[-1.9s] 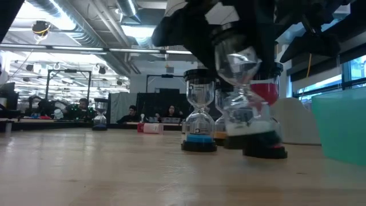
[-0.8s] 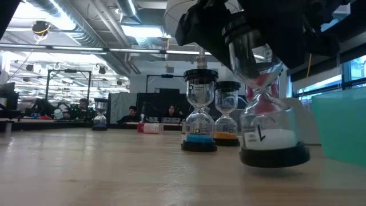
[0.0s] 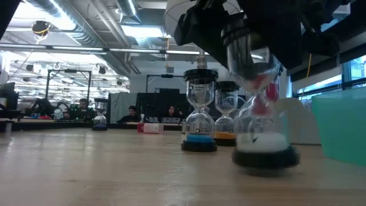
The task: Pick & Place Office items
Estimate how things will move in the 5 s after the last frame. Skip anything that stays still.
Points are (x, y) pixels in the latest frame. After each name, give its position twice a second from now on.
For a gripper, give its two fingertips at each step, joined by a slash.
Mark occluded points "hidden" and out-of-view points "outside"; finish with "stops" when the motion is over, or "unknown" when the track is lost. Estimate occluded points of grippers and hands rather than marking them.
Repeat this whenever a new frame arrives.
white sand hourglass: (259, 94) (256, 98) (253, 101) stops
robot's left gripper: (250, 84)/(287, 70) (260, 29)/outside outside outside (133, 5)/outside (96, 58)/(108, 55) (80, 68)/(94, 67) (89, 81)/(101, 79) (95, 87)/(107, 85) (95, 97)/(109, 96) (96, 104)/(110, 103)

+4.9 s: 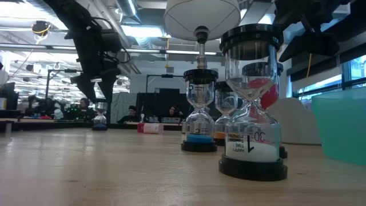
dark blue sand hourglass: (100, 114) (100, 114) (114, 101) (130, 94) (149, 93) (173, 102) (193, 110) (192, 113) stops
robot's left gripper: (96, 103)/(110, 102) (98, 107)/(107, 106) (109, 94)/(116, 92) (125, 85)/(128, 81) (151, 85)/(155, 81) (182, 97)/(189, 93) (192, 99)/(199, 96) (194, 98)/(203, 93) (188, 57)/(194, 45) (102, 47)/(83, 37) (18, 54)/outside

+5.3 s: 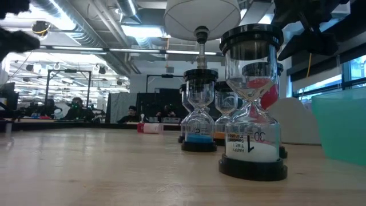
dark blue sand hourglass: (192, 113) (192, 113) (192, 113) (192, 113) (192, 113) (192, 113) (192, 113) (192, 113) (201, 113) (209, 114) (209, 114)
small red box: hidden hidden hidden hidden hidden hidden (134, 95) (171, 109) (196, 118) (197, 123) (192, 126)
robot's left gripper: outside outside outside outside outside (81, 101)/(68, 101) (139, 102)/(140, 102) (175, 111)/(177, 113) (205, 112)/(210, 114) (194, 122)/(198, 124) (192, 125)/(195, 127)

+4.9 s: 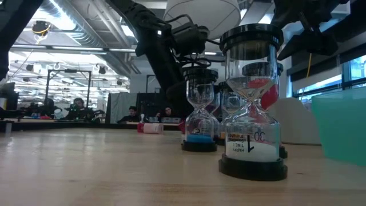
pink and white box: (153, 129) (153, 129) (153, 129) (153, 129) (153, 129) (153, 129) (153, 129) (173, 126) (197, 122) (201, 127) hidden
robot's left gripper: (192, 125)/(195, 127) (195, 123)/(198, 126) (180, 88)/(178, 87) (159, 105)/(149, 106) (157, 113)/(151, 117) (160, 122)/(155, 126) (155, 129)/(152, 132) (173, 119)/(173, 120) (195, 125)/(198, 127) (200, 123)/(204, 126) (200, 124)/(204, 127)

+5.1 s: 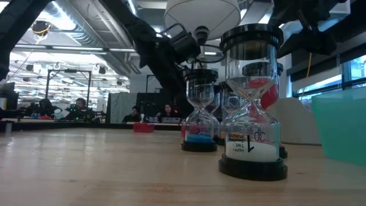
small red box: (144, 128) (144, 128) (144, 128) (144, 128) (144, 128) (144, 128) (144, 128) (143, 128) (143, 128) (147, 125) (165, 116)
robot's left gripper: (200, 122)/(203, 124) (159, 100)/(166, 101) (143, 105)/(150, 106) (138, 103)/(148, 106) (132, 119)/(146, 120) (137, 114)/(153, 115) (136, 114)/(155, 114) (134, 127)/(154, 124) (134, 130)/(151, 131) (140, 129)/(150, 130) (161, 121)/(171, 121)

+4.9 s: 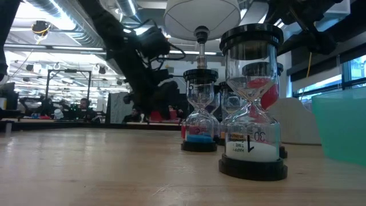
small red box: (163, 116) (176, 117) (184, 117) (192, 117) (195, 118) stops
robot's left gripper: (159, 119)/(169, 119) (172, 121)/(182, 121) (189, 119)/(198, 118) (192, 121)/(201, 120) (191, 120)/(202, 120) (187, 92)/(199, 87) (142, 71)/(150, 62) (100, 67)/(108, 53) (100, 67)/(105, 50) (100, 70)/(102, 56) (100, 70)/(102, 56)

